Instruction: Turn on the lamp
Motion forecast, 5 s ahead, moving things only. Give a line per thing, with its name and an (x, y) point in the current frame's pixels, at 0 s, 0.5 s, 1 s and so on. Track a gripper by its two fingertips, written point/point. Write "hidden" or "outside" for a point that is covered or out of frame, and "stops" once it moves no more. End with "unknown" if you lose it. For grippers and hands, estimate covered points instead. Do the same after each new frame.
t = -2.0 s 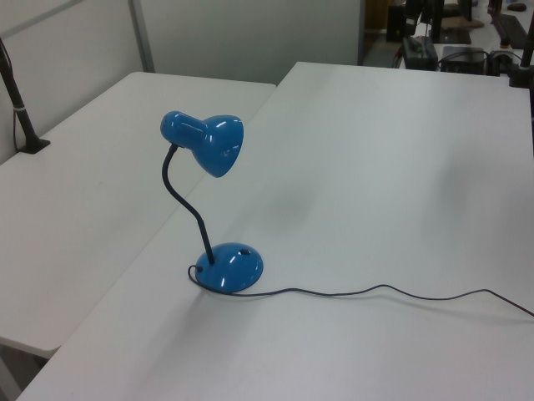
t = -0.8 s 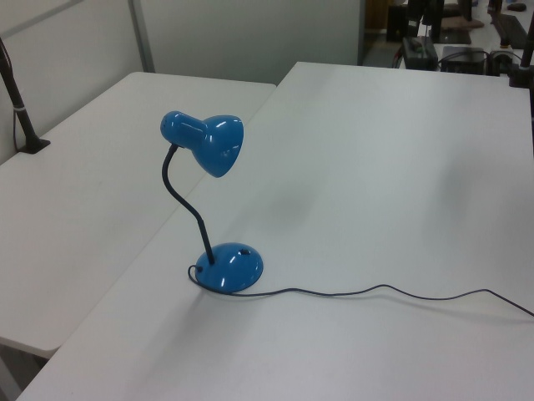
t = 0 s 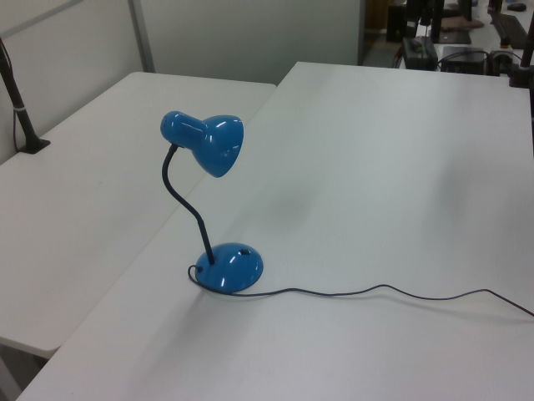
gripper: (425, 26)/(411, 38) (424, 27)/(411, 39) (422, 31)/(410, 44) (418, 37)/(406, 51) (420, 28)/(408, 42) (419, 29)/(407, 43) (405, 53)/(402, 58) (358, 104)/(358, 104) (312, 150)/(312, 150) (281, 201)/(281, 201) (257, 230)/(257, 231)

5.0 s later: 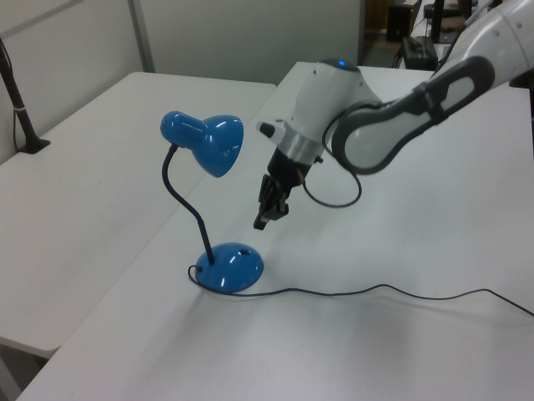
gripper: (258, 227)/(258, 228) (250, 239)/(250, 240) (240, 250)/(240, 250) (235, 254)/(236, 254) (231, 251)/(231, 251) (230, 244)/(230, 245) (236, 251)/(236, 251) stops

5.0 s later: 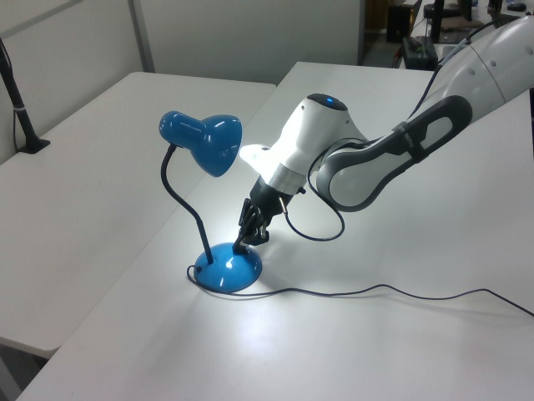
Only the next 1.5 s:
gripper: (236, 252)/(236, 252) (250, 230)/(250, 231) (311, 190)/(311, 192) (385, 124)/(385, 128)

